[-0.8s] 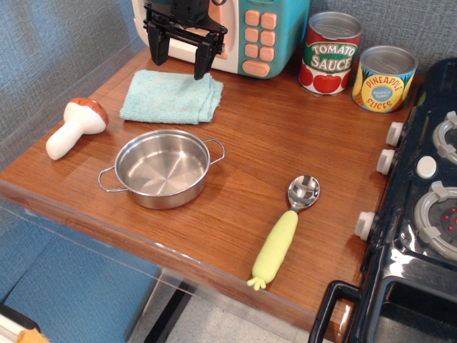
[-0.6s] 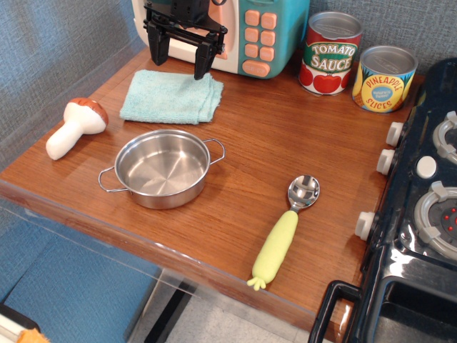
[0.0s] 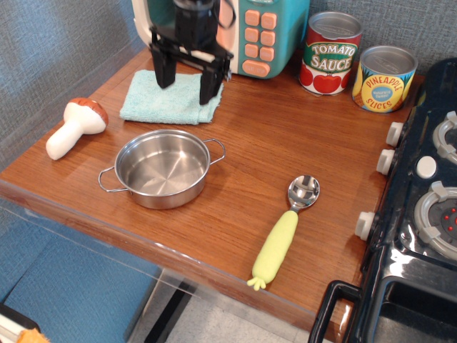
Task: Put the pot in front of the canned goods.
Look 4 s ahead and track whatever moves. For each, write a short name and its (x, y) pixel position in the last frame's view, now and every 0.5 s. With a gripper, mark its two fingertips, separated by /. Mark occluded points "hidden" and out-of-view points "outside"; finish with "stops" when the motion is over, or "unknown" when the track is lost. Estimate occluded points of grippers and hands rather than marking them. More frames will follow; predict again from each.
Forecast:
silver metal pot: (162, 169) (162, 169) (162, 169) (162, 169) (160, 172) (201, 131) (290, 111) (307, 115) (305, 121)
black robot gripper: (165, 87)/(206, 104) (165, 135)/(204, 160) (166, 173)/(203, 206) (172, 194)/(201, 227) (181, 200)/(194, 213) (226, 160)/(233, 165) (315, 140)/(321, 145) (324, 136)/(335, 143) (301, 103)/(336, 120)

